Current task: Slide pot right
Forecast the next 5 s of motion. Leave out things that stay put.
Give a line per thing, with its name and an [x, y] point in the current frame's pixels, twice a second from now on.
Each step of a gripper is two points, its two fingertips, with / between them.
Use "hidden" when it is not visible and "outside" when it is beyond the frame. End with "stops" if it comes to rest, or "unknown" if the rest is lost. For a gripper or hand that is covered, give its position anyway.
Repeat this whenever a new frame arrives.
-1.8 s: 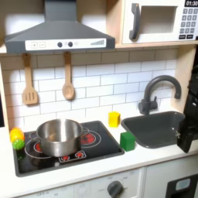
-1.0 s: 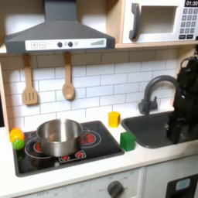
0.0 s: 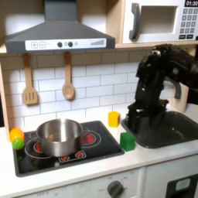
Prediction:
gripper: [133, 131]/[150, 127] [115, 125]/[131, 121] [99, 123]/[115, 119] [87, 121]/[104, 117] [77, 119]/[93, 116] [68, 120]/[84, 117] [63, 123]/[79, 120] [59, 125]/[75, 122] [56, 127]/[72, 124] [54, 129]/[71, 126] [54, 131]/[70, 129]

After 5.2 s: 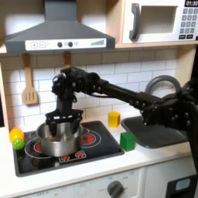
silver metal pot: [59, 138] [60, 137] [62, 136] [64, 135] [68, 135] [72, 135] [77, 134] [85, 133] [93, 131] [99, 131] [100, 131]
gripper: [54, 133]/[70, 130] [54, 137]/[70, 134] [55, 140]/[71, 137] [60, 141]/[76, 138] [64, 140]/[79, 137] [67, 137]/[83, 134] [73, 135]/[88, 132] [83, 132]/[98, 130] [92, 130]/[107, 128] [97, 129]/[112, 128] [97, 125]/[113, 124]

